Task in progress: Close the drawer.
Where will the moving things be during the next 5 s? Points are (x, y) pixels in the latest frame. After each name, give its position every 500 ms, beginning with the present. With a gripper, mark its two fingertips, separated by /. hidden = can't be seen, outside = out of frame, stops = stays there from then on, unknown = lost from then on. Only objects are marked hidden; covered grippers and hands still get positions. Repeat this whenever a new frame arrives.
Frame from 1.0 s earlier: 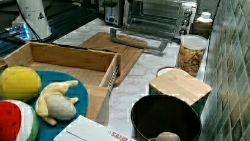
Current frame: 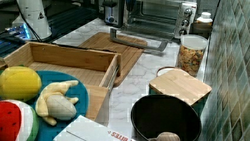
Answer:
black robot gripper: (129, 11)/(130, 11) (118, 22)/(119, 21) (107, 32)/(108, 31) (99, 40)/(100, 40) (90, 47)/(92, 46) (85, 50)/(87, 50) (82, 53)/(84, 52) (76, 59)/(77, 58) (66, 69)/(68, 68) (59, 77)/(61, 76) (58, 77)/(60, 76)

